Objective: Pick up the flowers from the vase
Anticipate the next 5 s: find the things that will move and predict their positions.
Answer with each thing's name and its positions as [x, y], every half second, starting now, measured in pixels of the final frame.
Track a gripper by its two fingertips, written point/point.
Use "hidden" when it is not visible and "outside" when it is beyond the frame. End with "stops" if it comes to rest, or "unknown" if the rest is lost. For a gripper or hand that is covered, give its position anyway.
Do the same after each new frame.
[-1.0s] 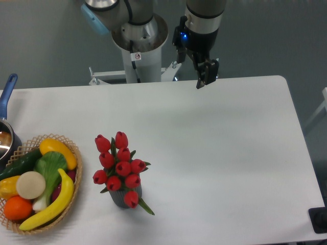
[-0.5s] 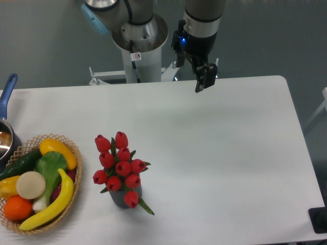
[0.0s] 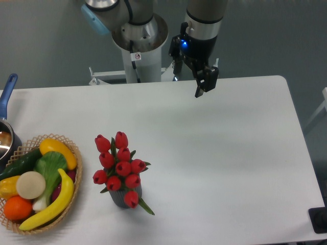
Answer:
gripper: [195, 97]/[176, 75] [191, 101]/[169, 81] [188, 111]/[163, 94] [176, 126]/[150, 107] [167, 147]/[142, 126] [154, 169]/[130, 147] [143, 172]/[121, 149] [139, 174]/[117, 151] [138, 179]/[117, 154] [132, 184]/[112, 158] [129, 184]/[111, 161]

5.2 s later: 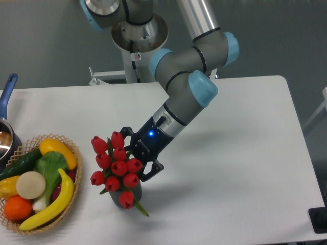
red tulip bouquet: [118, 171] [116, 173] [115, 171] [114, 164] [111, 155] [116, 150] [118, 136] [121, 117] [139, 108] [168, 106] [196, 103]
gripper: [127, 183]/[111, 164] [124, 182]/[113, 169] [122, 180]/[113, 168] [119, 173]/[109, 161] [115, 165]/[104, 152] [121, 163]/[109, 150] [119, 154]/[104, 140] [115, 137]/[98, 123] [150, 125]/[132, 113] [188, 125]/[170, 116] [201, 125]/[183, 116]

